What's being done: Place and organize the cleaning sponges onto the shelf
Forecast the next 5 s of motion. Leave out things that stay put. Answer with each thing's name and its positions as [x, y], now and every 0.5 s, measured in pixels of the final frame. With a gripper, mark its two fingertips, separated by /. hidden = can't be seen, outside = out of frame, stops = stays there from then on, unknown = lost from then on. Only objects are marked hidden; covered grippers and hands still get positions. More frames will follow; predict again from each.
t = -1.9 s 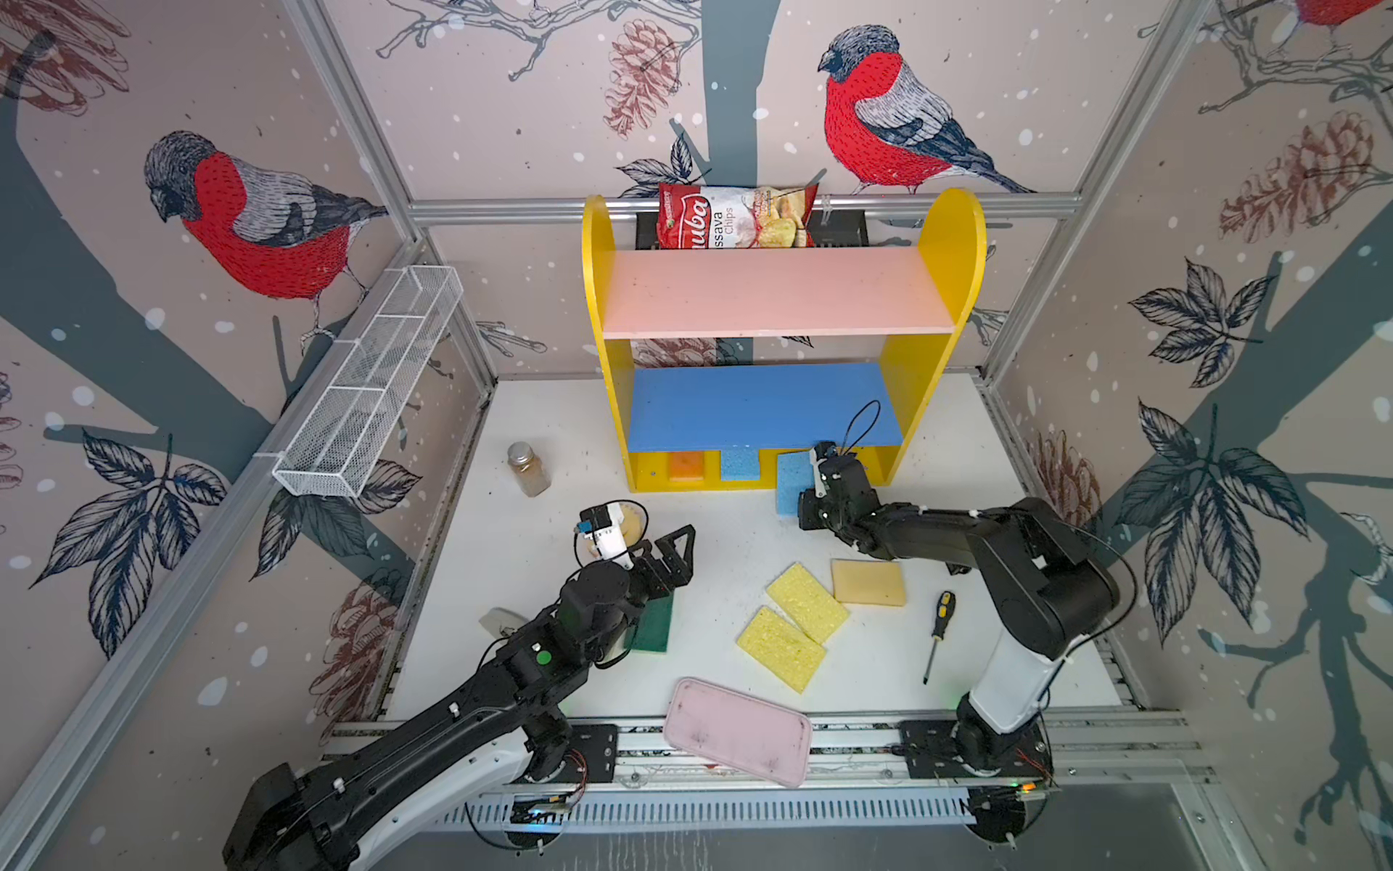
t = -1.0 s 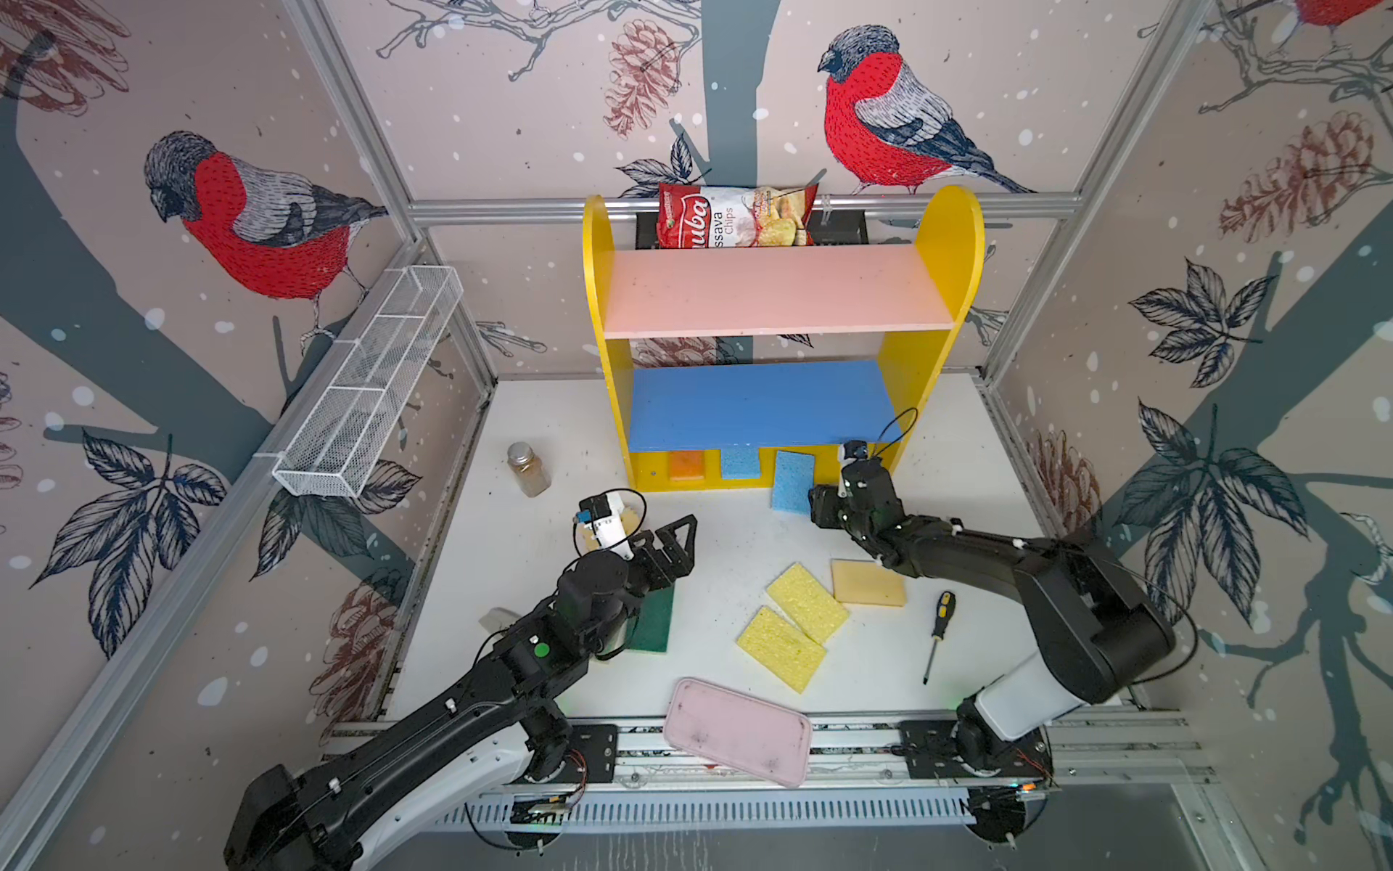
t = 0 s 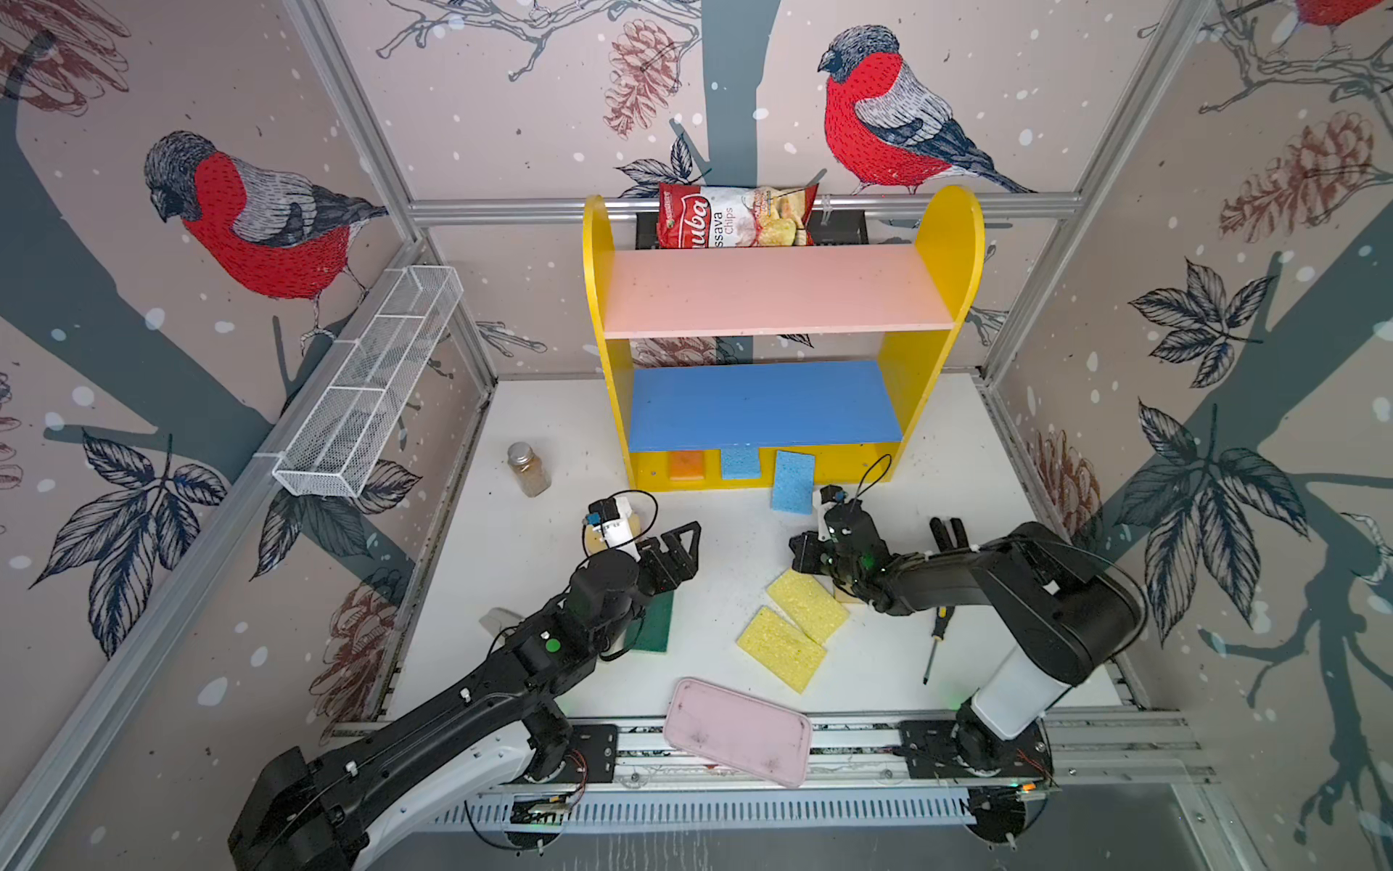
pale orange sponge: [868, 581] [864, 573] [864, 571] [863, 568] [857, 558] [851, 560] [849, 561] [845, 555] [844, 548] stops
robot's left gripper: [658, 539]/[697, 525] [651, 538]/[690, 523] [645, 542]/[683, 527] [641, 543]/[678, 528] [637, 548]/[675, 532] [636, 553]/[673, 537] [634, 556]/[670, 540] stops
robot's right gripper: [791, 543]/[793, 543] [793, 517]/[795, 518] [800, 526]/[801, 527] [796, 508]/[797, 508] [789, 500]/[790, 501] [783, 504]/[784, 504] [787, 501]/[788, 502] [786, 494]/[787, 494] [786, 483]/[786, 484] stops

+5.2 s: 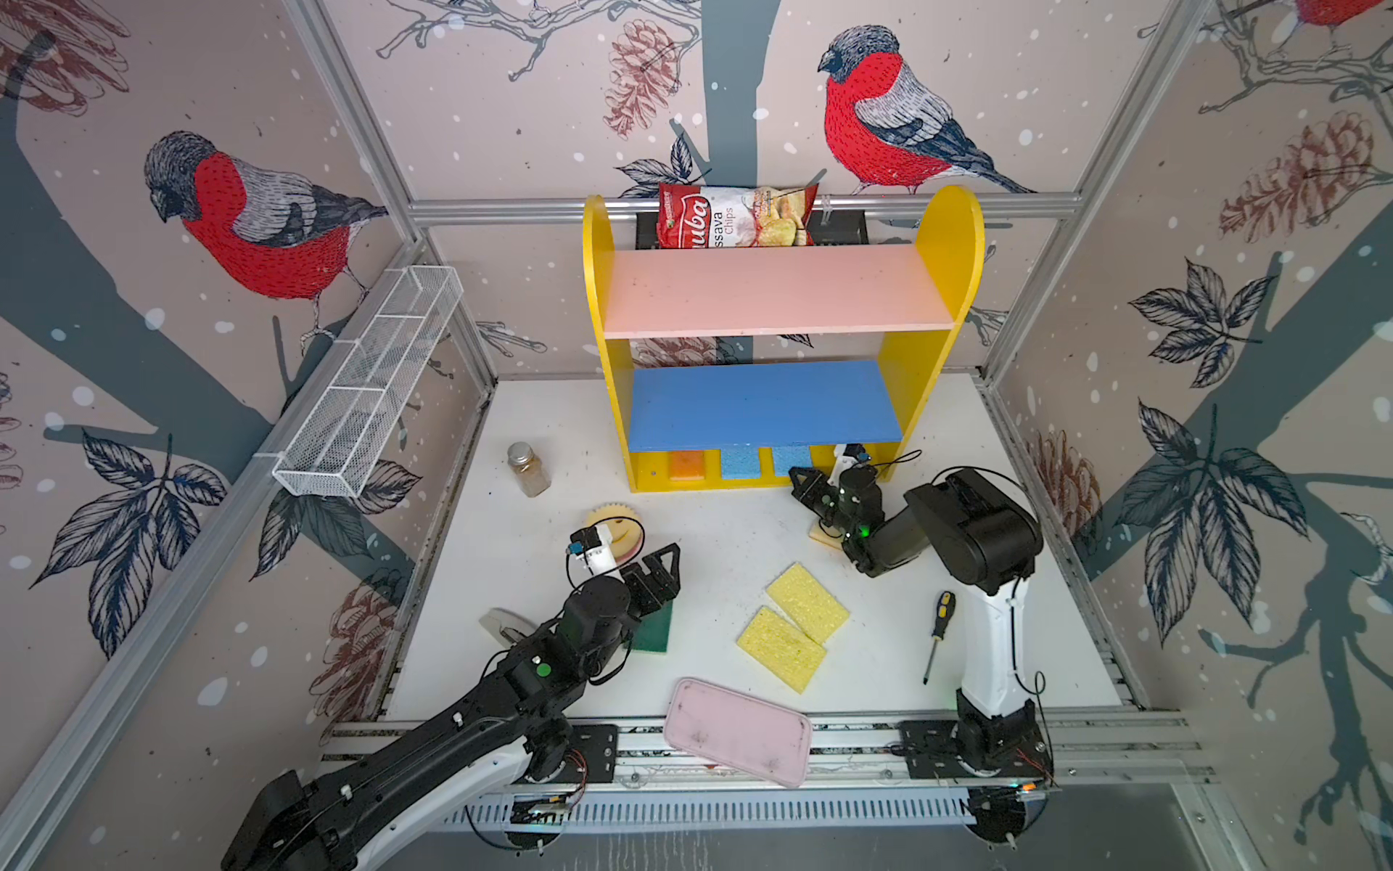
pale orange sponge: [844, 536] [847, 536] [848, 538] [853, 547] [853, 546] [852, 543] [836, 534] [809, 520] [773, 522] [740, 536] [718, 539]
robot's left gripper: [640, 564]/[676, 547] [640, 564]/[676, 547] [640, 564]/[676, 547] [640, 556]/[675, 539] [614, 567]/[655, 547] [610, 567]/[653, 547] [612, 571]/[656, 552] [616, 568]/[663, 550] [648, 540]/[698, 532] [694, 548]/[730, 548] [714, 552]/[716, 552]
robot's right gripper: [791, 472]/[792, 473] [796, 473]/[796, 473] [797, 473]/[798, 473] [800, 477]/[800, 478] [823, 493]/[832, 497] [873, 538]/[902, 555] [849, 552]/[850, 553] [834, 528]/[835, 528] [784, 529]/[785, 529] [751, 538]/[751, 538] [740, 526]/[740, 526]

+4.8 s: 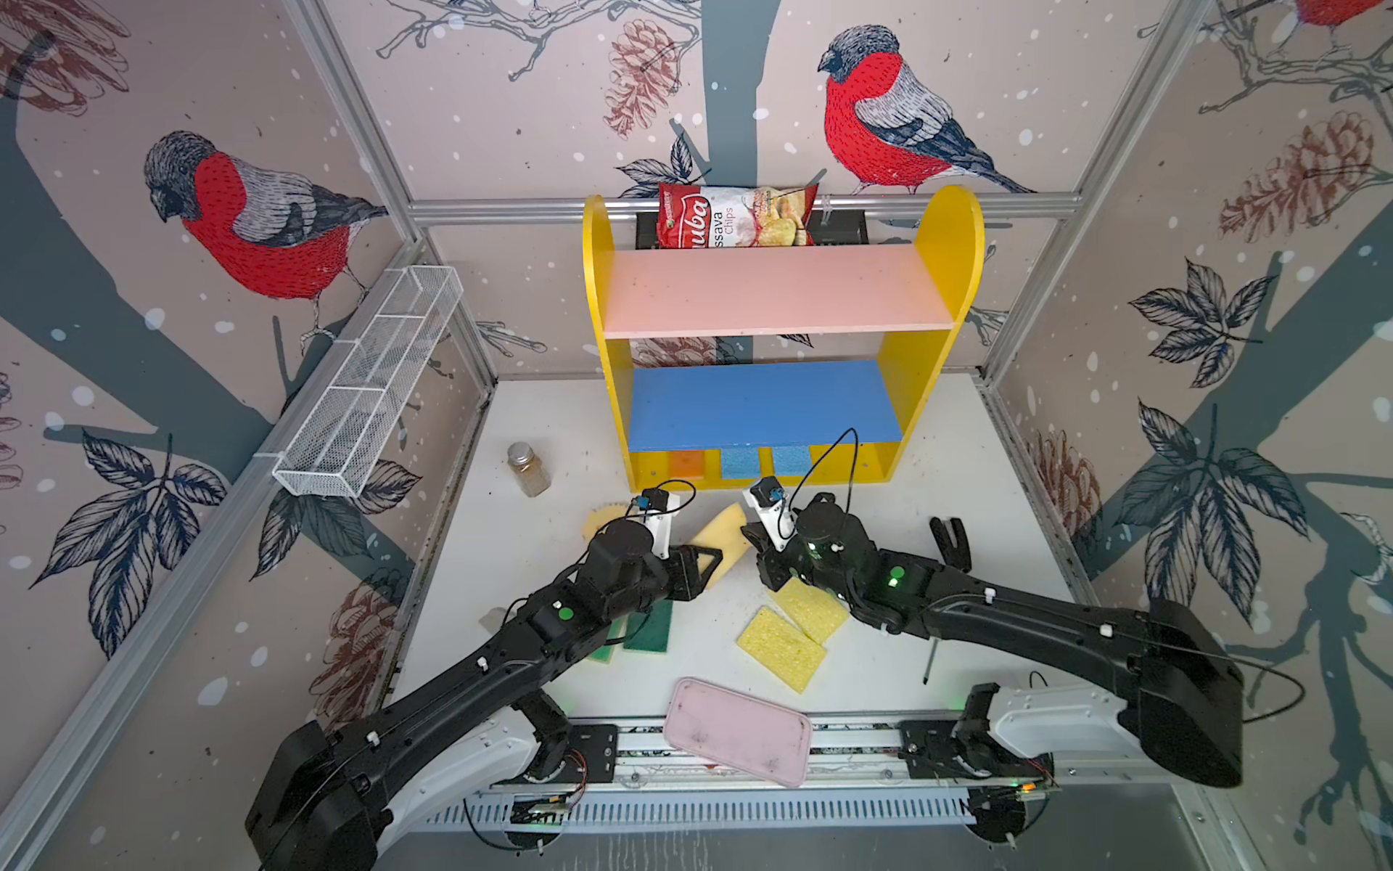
pale orange sponge: [720, 544] [715, 530] [700, 504] [683, 479] [677, 466] [686, 435] [684, 424] [685, 410] stops
robot's left gripper: [705, 554]/[721, 554] [712, 547]/[714, 547] [680, 506]/[682, 505] [684, 500]/[686, 499] [669, 497]/[689, 494] [615, 514]/[655, 503] [562, 540]/[605, 522] [573, 541]/[621, 524] stops
robot's right gripper: [743, 530]/[743, 529] [735, 525]/[761, 506] [724, 516]/[744, 506] [689, 507]/[697, 502] [680, 481]/[681, 481] [702, 440]/[703, 440] [690, 433]/[691, 433] [692, 417]/[694, 417] [691, 413]/[693, 412] [686, 410]/[710, 406] [672, 419]/[701, 411]

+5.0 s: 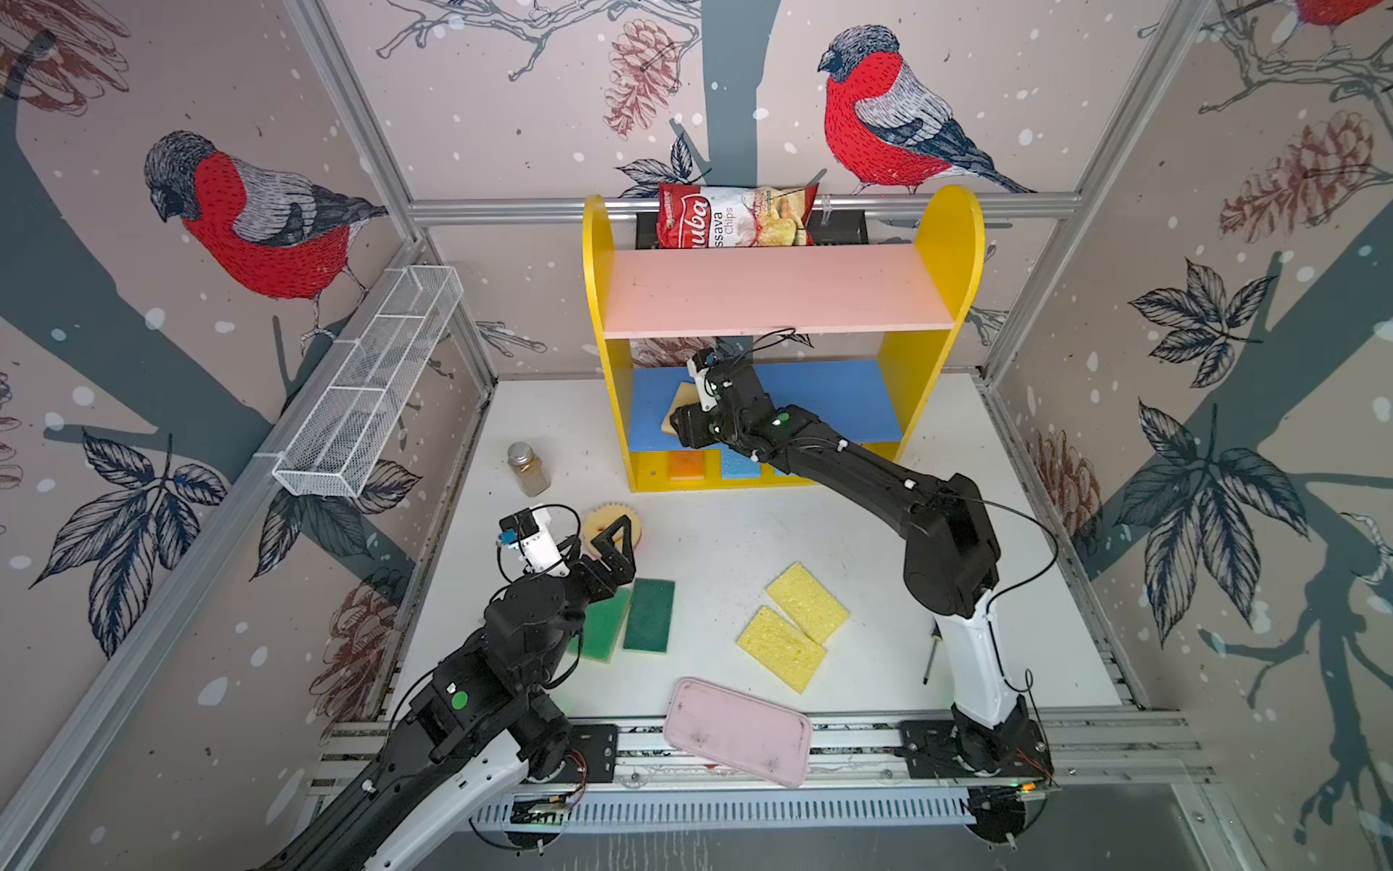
robot's right gripper: [672, 419]/[701, 411] [667, 425]/[701, 415] [675, 428]/[699, 418] [686, 429]/[703, 419] [674, 435]/[694, 422] [673, 433]/[698, 417] [674, 432]/[700, 416] [692, 438]/[695, 437] [689, 442]/[689, 442] [689, 432]/[690, 432] [695, 432]/[695, 432]

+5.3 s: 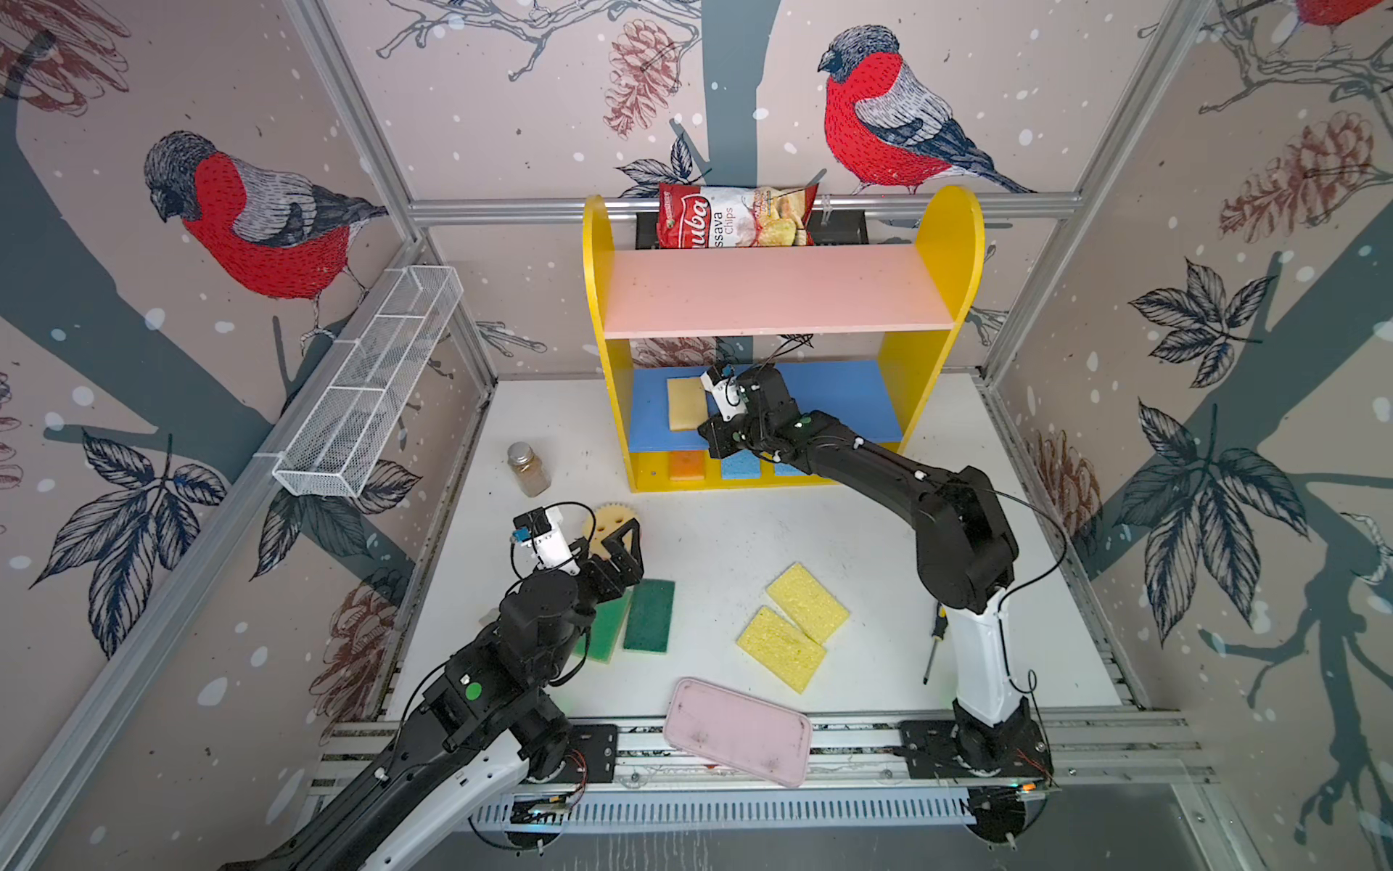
yellow sponge: [808, 601] [808, 601] [808, 601] [807, 601] [806, 600] [820, 583] [834, 566] [838, 554] [830, 536] [816, 512] [803, 487]
robot's left gripper: [588, 539]/[636, 522] [587, 537]/[635, 521] [606, 561]/[653, 542] [648, 567]/[693, 547] [696, 556]/[746, 539] [730, 544]/[779, 530] [767, 552]/[817, 543] [834, 551]/[850, 549] [829, 522]/[830, 522] [802, 510]/[804, 510] [792, 504]/[794, 504]
robot's right gripper: [698, 430]/[699, 430] [710, 447]/[711, 446] [763, 526]/[793, 515] [825, 584]/[863, 583] [813, 594]/[842, 593] [813, 609]/[814, 609] [844, 577]/[845, 577] [859, 573]/[860, 573] [848, 579]/[873, 579] [844, 559]/[865, 557] [812, 537]/[829, 540]

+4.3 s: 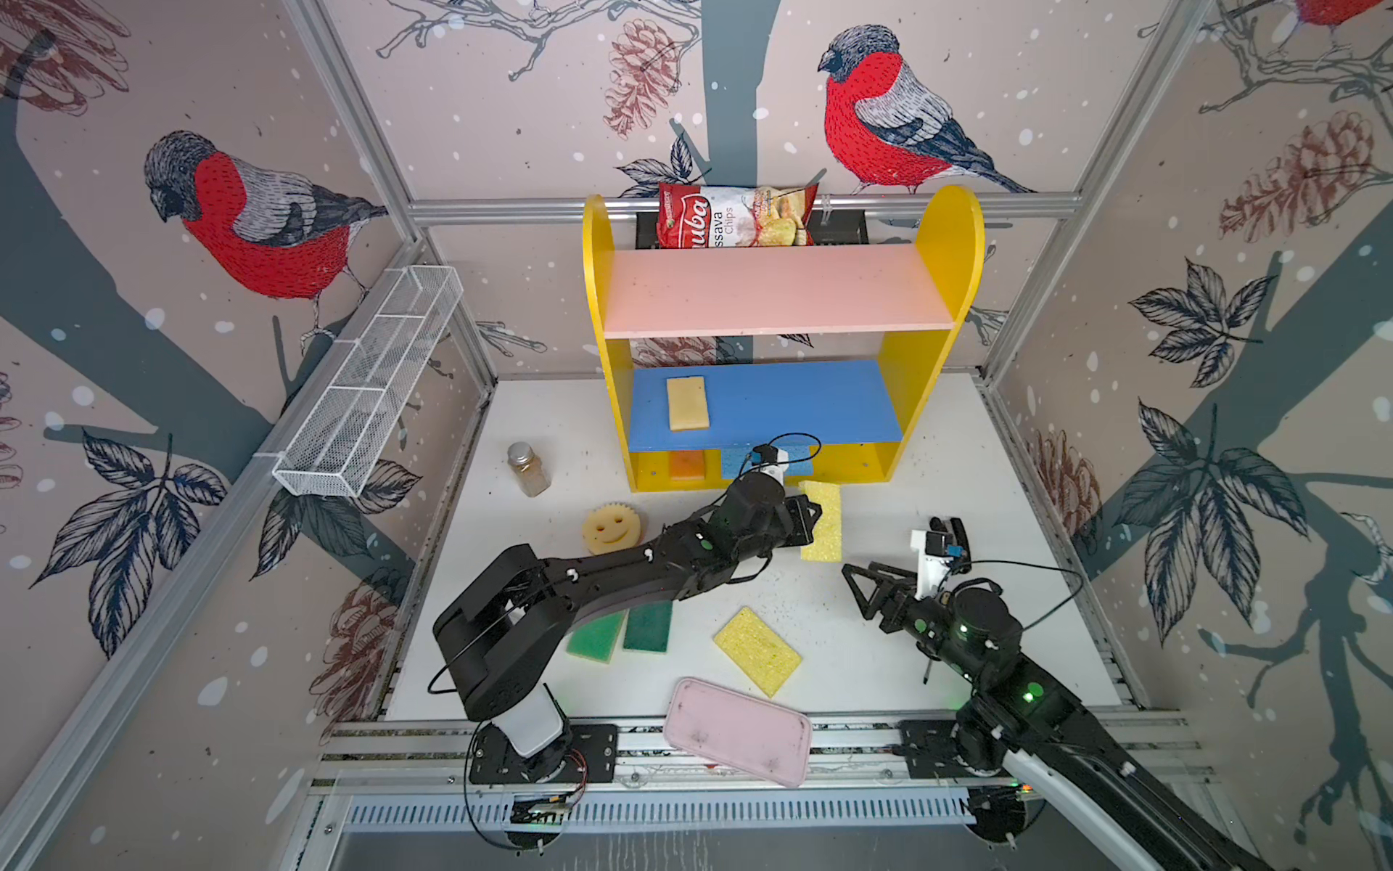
yellow sponge: [821, 520] [807, 496] [794, 471] [781, 447] [766, 426] [753, 411] [744, 402] stops
robot's left gripper: [819, 510]/[821, 510] [797, 506]/[798, 506] [783, 497]/[784, 497] [736, 464]/[766, 463] [652, 468]/[697, 465] [636, 474]/[684, 468] stops
robot's right gripper: [845, 568]/[869, 567] [822, 545]/[842, 546] [785, 528]/[794, 531] [786, 454]/[787, 454] [762, 433]/[763, 433] [761, 430]/[763, 430] [748, 417]/[749, 417] [739, 416]/[740, 416] [738, 415]/[738, 415] [757, 419]/[759, 419] [752, 417]/[755, 416]

